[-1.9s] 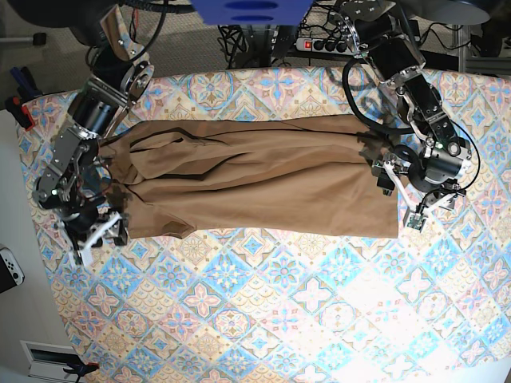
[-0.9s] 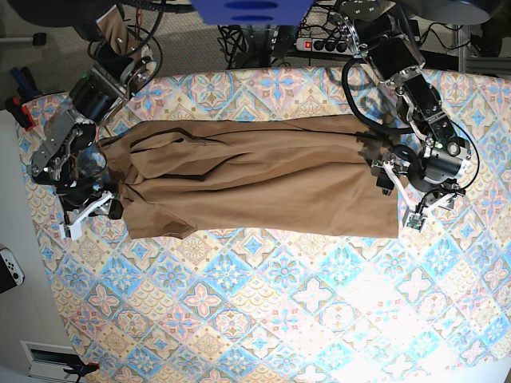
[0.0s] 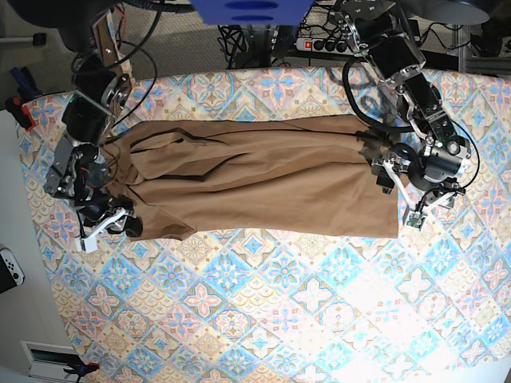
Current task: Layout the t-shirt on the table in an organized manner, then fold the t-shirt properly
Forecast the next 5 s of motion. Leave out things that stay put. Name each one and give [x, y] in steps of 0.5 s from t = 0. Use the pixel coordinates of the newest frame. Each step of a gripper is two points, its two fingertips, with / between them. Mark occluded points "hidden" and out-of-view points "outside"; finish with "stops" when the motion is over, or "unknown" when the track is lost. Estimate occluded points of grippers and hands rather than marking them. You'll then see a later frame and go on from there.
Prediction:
brown t-shirt: [253, 177] [253, 177] [253, 177] [253, 177] [253, 177] [253, 177] [253, 177] [253, 177] [253, 177] [252, 180] [247, 198]
robot's left gripper: [421, 208]/[389, 198] [421, 208]/[388, 198] [421, 208]/[388, 198] [425, 211]/[392, 201] [428, 238]/[396, 231] [409, 245]/[382, 240] [403, 242]/[376, 238] [386, 236]/[385, 236] [389, 240]/[388, 240] stops
robot's right gripper: [140, 220]/[123, 216] [126, 227]/[109, 225] [134, 218]/[115, 220] [140, 213]/[121, 216] [156, 215]/[137, 217] [156, 213]/[136, 216] [155, 213]/[136, 216] [145, 212]/[144, 213] [144, 211]/[143, 211] [144, 235]/[143, 235] [140, 295]/[139, 295]

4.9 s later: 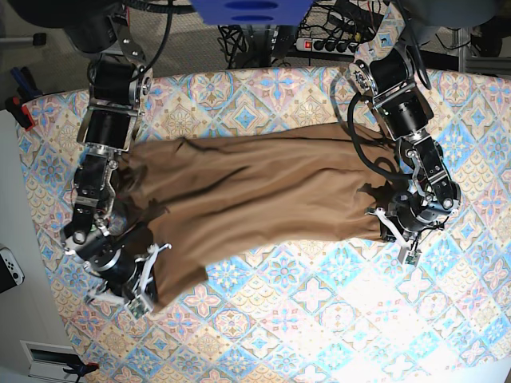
brown t-shirt: [244, 198] [259, 200] [259, 197] [256, 191] [254, 188] [252, 186] [248, 184] stops
robot's left gripper: [391, 242]/[390, 242] [398, 236]/[397, 236] [402, 229]/[401, 228] [405, 204]/[403, 204] [398, 191]/[396, 190] [392, 179]/[391, 179] [387, 161]/[386, 161] [402, 166]/[377, 158] [388, 166]/[362, 159] [416, 154]/[387, 148] [395, 160]/[367, 156]
robot's right gripper: [141, 284]/[140, 284] [151, 255]/[150, 256] [140, 244]/[139, 244] [126, 234]/[125, 234] [120, 217]/[119, 217] [121, 204]/[120, 204] [115, 194]/[114, 194] [129, 181]/[115, 181] [130, 178]/[114, 178] [130, 177]/[115, 177] [136, 176]/[120, 176]

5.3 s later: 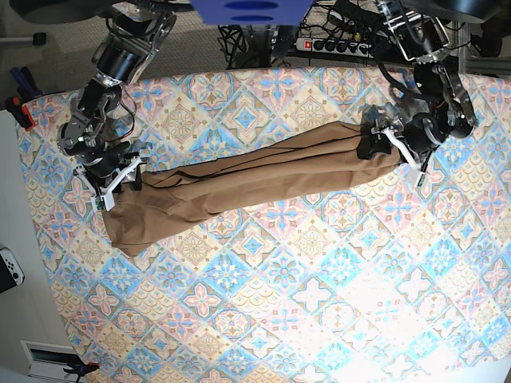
brown t-shirt: [246, 183] [243, 182] [240, 189] [214, 191] [202, 191] [202, 190] stops
robot's left gripper: [378, 163]/[356, 159] [367, 158]/[364, 158] [378, 193]/[374, 192] [289, 191]/[286, 189] [249, 195]/[246, 192] [242, 204]/[239, 202] [220, 213]/[197, 194] [213, 255]/[189, 234] [291, 189]/[269, 164] [301, 189]/[279, 169] [301, 186]/[280, 167]
robot's right gripper: [136, 176]/[120, 177] [137, 176]/[121, 177] [139, 176]/[123, 177] [138, 176]/[123, 177] [139, 170]/[123, 170] [139, 170]/[123, 170] [139, 169]/[123, 170] [134, 164]/[117, 165] [120, 172]/[103, 173] [118, 186]/[102, 184] [107, 190]/[95, 185]

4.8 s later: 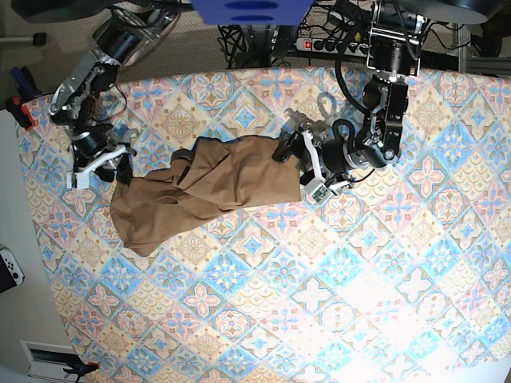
brown t-shirt: [204, 188] [204, 188] [206, 188] [209, 188] [219, 185] [220, 187] [214, 197] [223, 191] [234, 199] [238, 194] [237, 189]
robot's right gripper: [127, 173]/[113, 169] [105, 185]/[97, 178] [133, 201]/[123, 196] [158, 212]/[147, 210] [182, 198]/[179, 198] [167, 212]/[166, 212] [152, 209]/[150, 209] [188, 209]/[186, 210] [219, 194]/[217, 195] [243, 170]/[241, 172] [250, 173]/[235, 188]

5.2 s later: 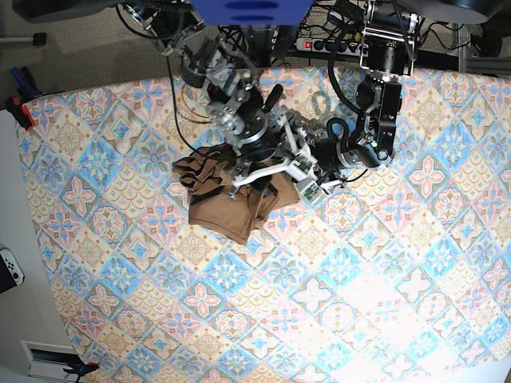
brown t-shirt: [237, 190] [237, 189] [238, 188] [238, 188] [239, 188] [239, 188] [240, 188] [243, 185] [248, 182] [259, 173] [246, 175]
robot's left gripper: [293, 185]/[272, 166] [293, 187]/[271, 168] [293, 186]/[271, 167] [293, 187]/[271, 167] [293, 187]/[271, 168] [293, 187]/[271, 168] [293, 187]/[271, 168] [294, 187]/[271, 168] [293, 187]/[271, 168] [295, 184]/[273, 164] [309, 197]/[284, 173]
robot's right gripper: [271, 173]/[258, 190] [262, 197]/[246, 211] [182, 222]/[161, 229] [177, 234]/[156, 239] [204, 227]/[184, 234] [191, 220]/[171, 225] [195, 213]/[175, 219] [218, 196]/[201, 203] [223, 198]/[222, 199] [280, 163]/[280, 164] [258, 164]/[249, 172]

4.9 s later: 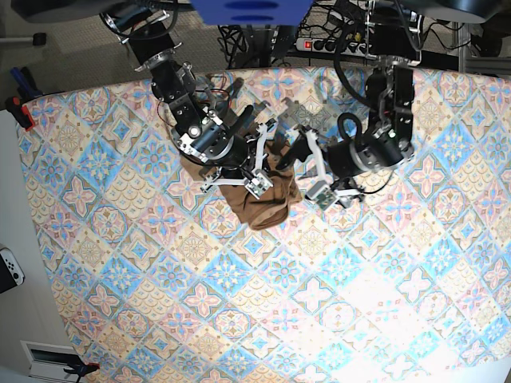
robot's left gripper: [302, 198]/[278, 174] [324, 212]/[296, 189] [323, 238]/[294, 214] [253, 232]/[233, 207] [236, 205]/[220, 185] [251, 219]/[244, 211] [295, 166]/[294, 166] [306, 105]/[306, 105] [316, 51]/[315, 51] [328, 25]/[328, 25] [325, 24]/[324, 24]
robot's right gripper: [255, 166]/[250, 170] [268, 177]/[254, 190] [252, 191]/[235, 201] [165, 218]/[147, 222] [170, 201]/[152, 204] [155, 202]/[143, 205] [85, 173]/[85, 173] [93, 123]/[93, 123] [89, 84]/[89, 84] [110, 46]/[110, 46] [136, 1]/[136, 1]

